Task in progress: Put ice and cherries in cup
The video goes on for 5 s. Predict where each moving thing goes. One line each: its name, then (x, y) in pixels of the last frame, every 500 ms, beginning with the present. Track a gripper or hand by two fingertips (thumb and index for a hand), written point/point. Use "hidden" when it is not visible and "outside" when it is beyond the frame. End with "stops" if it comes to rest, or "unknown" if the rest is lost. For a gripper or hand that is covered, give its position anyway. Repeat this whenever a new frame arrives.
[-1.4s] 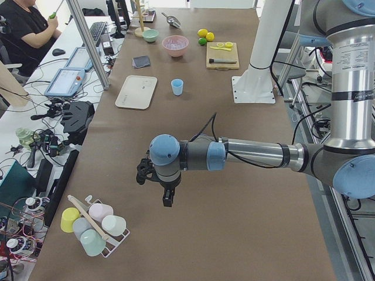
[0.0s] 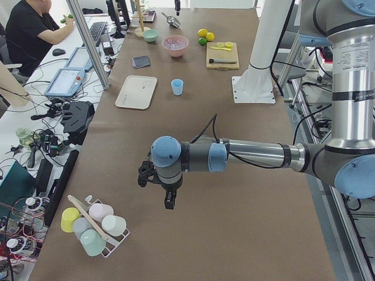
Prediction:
robot's right gripper: (178, 13)/(176, 9) (178, 33)/(176, 27) (177, 40)/(176, 34) (173, 44)/(173, 38) (174, 47)/(173, 42) (175, 48)/(174, 44) (175, 49)/(174, 45) (174, 46)/(174, 45) (174, 46)/(173, 44) (173, 49)/(172, 44) (174, 51)/(173, 46)

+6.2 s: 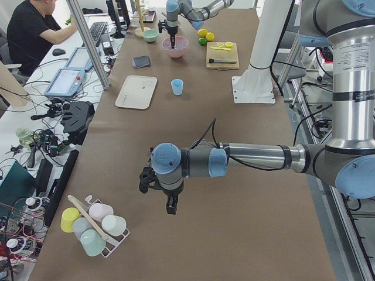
clear ice cube: (174, 47) (170, 51) (170, 60) (173, 74) hidden hidden hidden hidden hidden hidden hidden
robot's right gripper: (173, 49)/(173, 47) (168, 46)/(168, 44) (166, 61)/(166, 59) (170, 76)/(171, 74) (172, 80)/(173, 75) (172, 65)/(173, 57) (172, 45)/(172, 37) (177, 48)/(176, 40) (180, 52)/(179, 44) stops

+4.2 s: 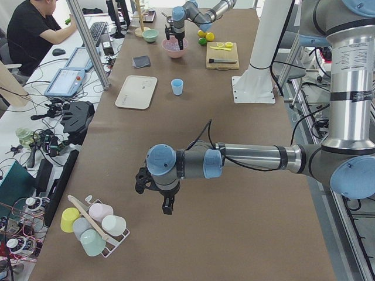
clear ice cube: (180, 47) (180, 47) (179, 51) (176, 63) (174, 73) hidden hidden hidden hidden hidden hidden
robot's left gripper: (170, 209)/(174, 187) (170, 209)/(174, 187) (170, 209)/(174, 187) (170, 209)/(174, 187) (170, 210)/(174, 188) (168, 214)/(171, 192) stops
robot's right gripper: (181, 51)/(180, 45) (181, 50)/(181, 47) (176, 45)/(176, 42) (170, 52)/(170, 49) (173, 76)/(173, 73) (174, 82)/(175, 78) (175, 75)/(176, 66) (173, 52)/(172, 44) (175, 45)/(172, 38) (175, 47)/(172, 40) (177, 50)/(175, 44)

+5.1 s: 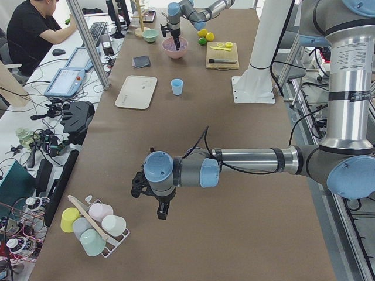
clear ice cube: (178, 48) (178, 48) (178, 48) (176, 55) (174, 63) (173, 70) (174, 74) (176, 78) hidden hidden hidden
robot's left gripper: (165, 213)/(170, 192) (165, 213)/(170, 192) (165, 213)/(170, 192) (165, 213)/(170, 192) (165, 213)/(170, 192) (165, 214)/(170, 192) (166, 216)/(170, 194) (161, 212)/(166, 190) (140, 181)/(146, 163) (134, 146)/(140, 132) (136, 138)/(142, 125)
robot's right gripper: (177, 50)/(175, 44) (178, 50)/(176, 45) (178, 49)/(177, 47) (174, 46)/(174, 43) (172, 51)/(171, 48) (173, 75)/(173, 72) (176, 83)/(176, 80) (174, 76)/(174, 69) (159, 38)/(159, 31) (166, 7)/(165, 2) (181, 2)/outside

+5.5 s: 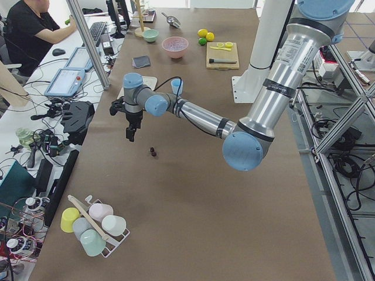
pair of dark cherries: (153, 152) (153, 152) (153, 152) (152, 152) (152, 152) (150, 147) (147, 133) (143, 119) (154, 104) (167, 89) (177, 77)
green-handled stick: (70, 20) (70, 22) (70, 22) (70, 22) (70, 23) (70, 23) (70, 23) (70, 23) (64, 20) (56, 18) (49, 15)
hand on the left: (71, 18)/(76, 19) (70, 22)/(75, 22) (68, 22)/(74, 23) (69, 21)/(74, 23) (69, 21)/(74, 22) (70, 21)/(74, 22) (70, 21)/(74, 22) (70, 21)/(74, 22) (61, 24)/(66, 25) (52, 28)/(57, 28) (43, 31)/(48, 31)
robot's left gripper: (134, 140)/(140, 128) (140, 155)/(146, 142) (148, 153)/(154, 141) (148, 152)/(153, 143) (148, 150)/(149, 148) (146, 149)/(147, 147) (143, 144)/(143, 143) (139, 118)/(139, 117) (153, 90)/(153, 89) (172, 76)/(172, 75) (174, 73)/(174, 72)
robot's right gripper: (185, 0)/outside outside outside outside outside stops

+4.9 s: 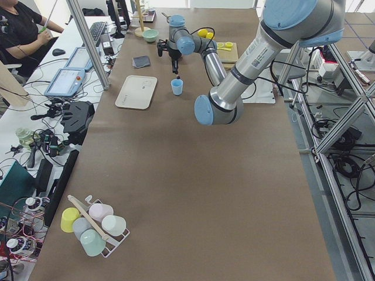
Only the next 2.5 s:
pair of dark cherries: (178, 76) (177, 80) (177, 83) stops
green-handled stick: (50, 15) (45, 17) (41, 18) (45, 19) (56, 20) (68, 21)
hand on the left: (44, 31)/(49, 31) (39, 34)/(44, 34) (34, 36)/(39, 36) (39, 34)/(44, 35) (52, 29)/(57, 29) (65, 23)/(71, 24)
robot's left gripper: (174, 73)/(174, 72) (174, 73)/(174, 71) (171, 78)/(170, 68) (138, 119)/(139, 105) (131, 186)/(135, 165) (159, 208)/(162, 186)

